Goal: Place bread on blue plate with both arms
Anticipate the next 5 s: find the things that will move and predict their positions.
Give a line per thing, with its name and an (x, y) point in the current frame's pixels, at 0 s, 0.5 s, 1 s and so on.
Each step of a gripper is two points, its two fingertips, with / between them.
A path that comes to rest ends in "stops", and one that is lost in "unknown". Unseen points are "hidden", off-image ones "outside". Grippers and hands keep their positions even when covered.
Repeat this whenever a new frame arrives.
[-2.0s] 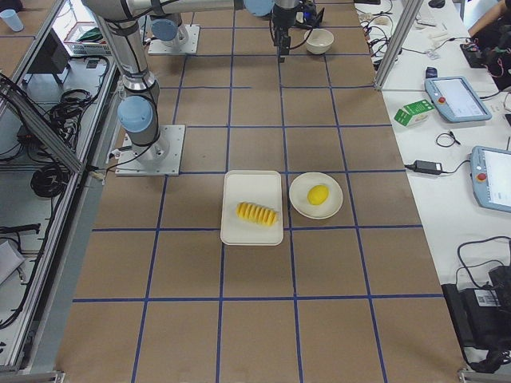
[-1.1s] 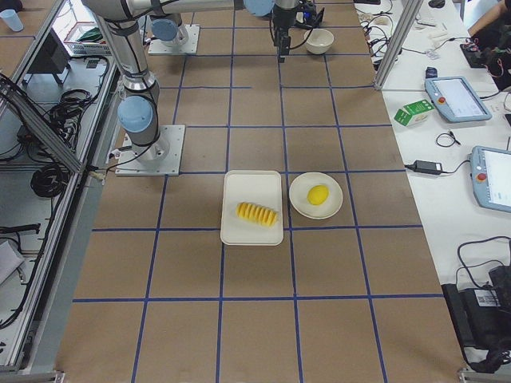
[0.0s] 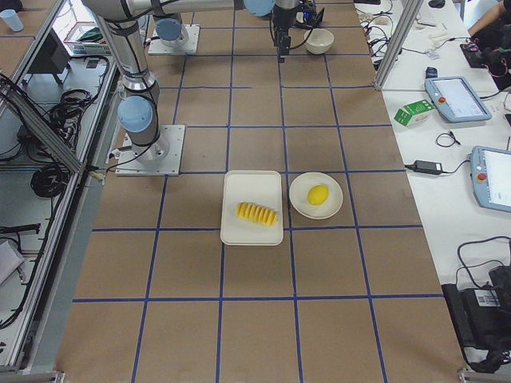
robot's right gripper: (276, 47)/(280, 62) (276, 47)/(280, 62) (276, 47)/(280, 62) (276, 47)/(280, 62) (276, 47)/(280, 62) (276, 47)/(280, 62) (276, 47)/(280, 62) (276, 48)/(280, 63) (276, 53)/(281, 69) (277, 64)/(282, 80) (275, 103)/(280, 123)

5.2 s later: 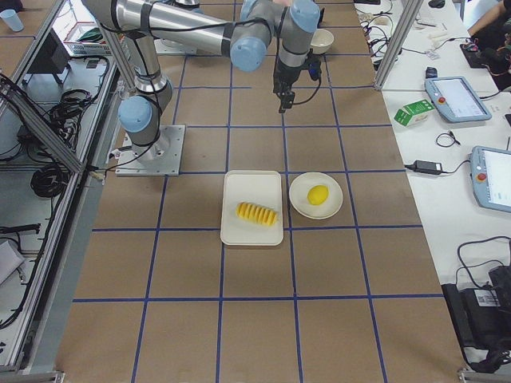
yellow ridged bread: (257, 213) (257, 213) (257, 213) (257, 213) (257, 213) (259, 209) (265, 199) (271, 188) (277, 158) (283, 117) (283, 101)
blue plate: hidden hidden hidden (290, 25) (287, 51) (286, 70) (285, 76) (284, 82) stops
robot's left gripper: outside outside outside (287, 13)/(287, 13) (284, 44)/(284, 44) (283, 60)/(283, 60) (283, 69)/(283, 69) (281, 71)/(282, 72) (286, 57)/(291, 61) (292, 18)/(296, 27) outside
robot's right gripper: (273, 122)/(278, 142) (268, 169)/(270, 190) (264, 192)/(266, 214) (259, 201)/(260, 222) (255, 207)/(255, 228) (256, 208)/(255, 225) (258, 213)/(258, 217) (269, 194)/(269, 197) (278, 159)/(279, 161) (285, 115)/(286, 117) (280, 95)/(280, 96)

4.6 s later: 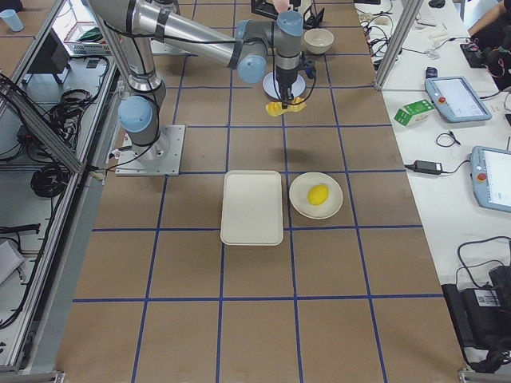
yellow ridged bread: (285, 107) (283, 98) (280, 90) (283, 85) (290, 83) (290, 84) (286, 86) stops
robot's left gripper: (291, 5)/(295, 15) outside outside outside stops
robot's right gripper: (284, 107)/(284, 109) (279, 92)/(280, 94) (279, 89)/(279, 90) (280, 84)/(280, 85) (291, 82)/(291, 83) (284, 81)/(284, 83) (280, 81)/(281, 86) (291, 72)/(295, 86) (293, 64)/(297, 78) (281, 55)/(284, 70) (282, 55)/(286, 69)

